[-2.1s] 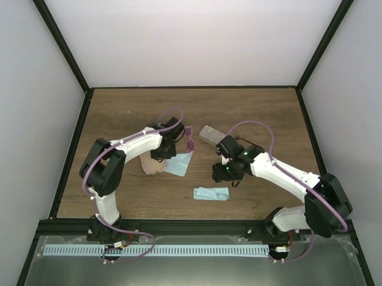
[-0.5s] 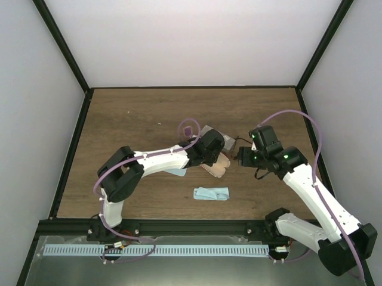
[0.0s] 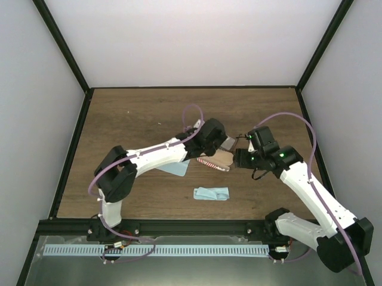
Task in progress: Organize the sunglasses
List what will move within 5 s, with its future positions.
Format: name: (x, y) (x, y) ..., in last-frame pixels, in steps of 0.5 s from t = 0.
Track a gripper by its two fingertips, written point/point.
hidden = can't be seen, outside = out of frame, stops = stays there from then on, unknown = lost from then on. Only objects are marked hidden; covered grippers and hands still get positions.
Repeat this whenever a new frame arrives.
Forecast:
left gripper: (204, 155)/(209, 154) (199, 147)/(206, 147) (202, 162)/(203, 157) (202, 160)/(203, 153) (201, 162)/(202, 152) (201, 195)/(205, 183) (199, 198)/(202, 189) (198, 197)/(200, 191) stops
right gripper: (235, 164)/(235, 153) (228, 162)/(229, 154) (227, 161)/(229, 154) (225, 160)/(227, 154) (225, 178)/(228, 167) (223, 186)/(227, 175) (223, 186)/(227, 175) (223, 186)/(227, 175) (223, 188)/(226, 177) (222, 191)/(225, 182) (223, 194)/(224, 187)

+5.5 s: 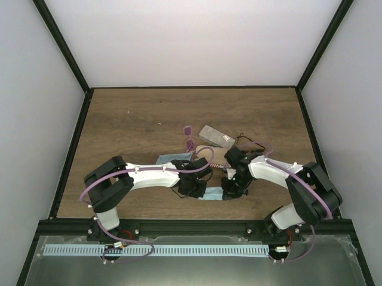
striped glasses case with tan lining: (214, 157) (214, 157) (214, 157) (214, 157) (213, 158) (213, 158) (212, 158) (211, 159) (211, 160) (209, 160) (206, 158)
folded light blue cloth: (212, 194) (212, 180) (213, 166) (213, 156) (213, 159) (212, 163) (211, 166) (214, 162) (211, 168) (210, 165) (209, 161)
left gripper: (199, 195)/(200, 192) (200, 181)/(201, 178) (201, 167)/(203, 164) (202, 157)/(203, 155) (200, 161)/(202, 158) (199, 164)/(200, 161) (198, 166)/(199, 163) (203, 158)/(205, 156) (197, 168)/(199, 166) stops
right gripper: (224, 197)/(223, 192) (223, 182)/(223, 178) (223, 168)/(222, 164) (222, 159)/(221, 155) (223, 162)/(223, 159) (224, 166)/(223, 163) (224, 170)/(224, 166) (224, 169)/(223, 166) (225, 168)/(224, 164) (223, 164)/(223, 161) (221, 159)/(220, 156)

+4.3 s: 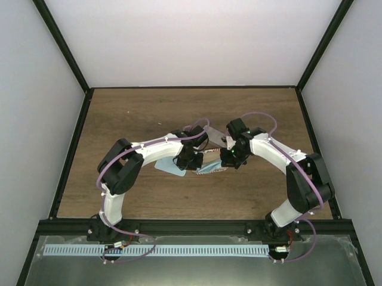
folded light blue cloth: (211, 166) (210, 163) (208, 158) (207, 158) (208, 162) (211, 167) (210, 166) (210, 166) (211, 167) stops
left gripper: (196, 170)/(198, 167) (196, 170)/(197, 167) (195, 170)/(197, 167) (194, 170)/(196, 167) (192, 170)/(196, 167) (190, 166)/(195, 163) (196, 163)/(200, 158) (200, 170)/(203, 164) (201, 171)/(205, 166) stops
right gripper: (224, 164)/(223, 160) (222, 162)/(221, 159) (219, 154)/(218, 151) (218, 153)/(217, 150) (221, 161)/(220, 158) (224, 171)/(224, 167) (224, 170)/(223, 166) (224, 170)/(223, 166) (224, 171)/(224, 168) stops

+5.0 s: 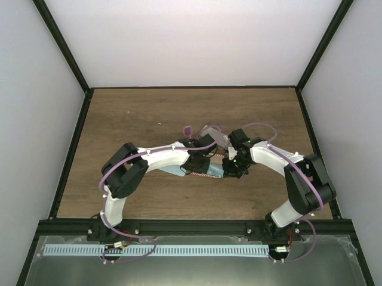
left gripper: (202, 172)/(205, 167) (199, 172)/(202, 167) (197, 172)/(200, 167) (196, 172)/(198, 167) (194, 172)/(197, 167) (193, 173)/(196, 168) (196, 174)/(199, 165) (198, 171)/(202, 160) (200, 164)/(203, 155) (202, 167)/(204, 160) (200, 171)/(202, 165)
right gripper: (225, 173)/(224, 170) (223, 173)/(222, 169) (220, 169)/(220, 166) (218, 168)/(218, 165) (217, 169)/(217, 166) (217, 169)/(217, 165) (216, 168)/(215, 165) (216, 169)/(215, 165) (217, 170)/(216, 166) (216, 170)/(216, 166) (212, 172)/(212, 168)

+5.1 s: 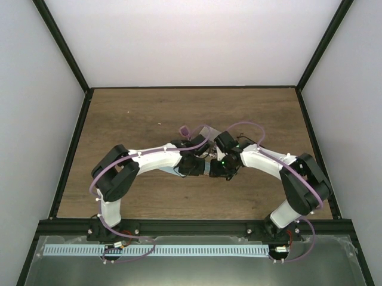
striped glasses case with tan lining: (208, 164) (208, 163) (209, 161) (209, 161) (209, 160) (209, 160) (209, 160) (209, 161) (211, 158) stops
folded light blue cloth: (207, 168) (207, 167) (208, 165) (208, 165) (208, 165) (208, 163) (208, 162) (209, 164) (208, 161) stops
left gripper: (199, 172)/(202, 166) (199, 172)/(202, 166) (203, 169)/(205, 163) (203, 170)/(205, 164) (202, 170)/(204, 164) (201, 171)/(204, 165) (201, 172)/(204, 166) (201, 172)/(204, 166) (201, 172)/(204, 166) (195, 159)/(197, 148) (196, 148)/(196, 136)
right gripper: (211, 173)/(211, 169) (211, 172)/(211, 167) (212, 169)/(212, 165) (212, 168)/(212, 164) (211, 168)/(211, 163) (213, 168)/(213, 162) (215, 170)/(215, 162) (215, 172)/(215, 163) (217, 170)/(217, 159) (229, 150)/(231, 139) (240, 140)/(244, 129)

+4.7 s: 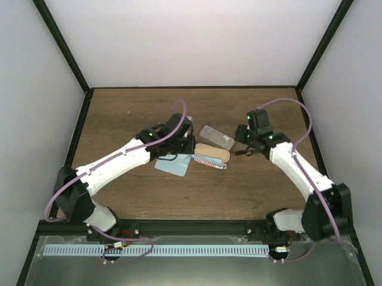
left gripper: (193, 153)/(193, 140) (198, 144)/(198, 132) (200, 138)/(200, 127) (201, 135)/(200, 125) (207, 131)/(206, 121) (211, 128)/(208, 118) (194, 120)/(191, 110) (203, 121)/(199, 111) (212, 122)/(208, 111) (209, 122)/(205, 111) (206, 122)/(201, 111)
right gripper: (235, 141)/(239, 129) (245, 140)/(249, 129) (249, 140)/(253, 129) (249, 142)/(252, 132) (251, 141)/(254, 131) (250, 137)/(253, 127) (247, 142)/(249, 133) (244, 146)/(247, 136) (241, 151)/(245, 139) (236, 151)/(237, 140) (238, 154)/(237, 143)

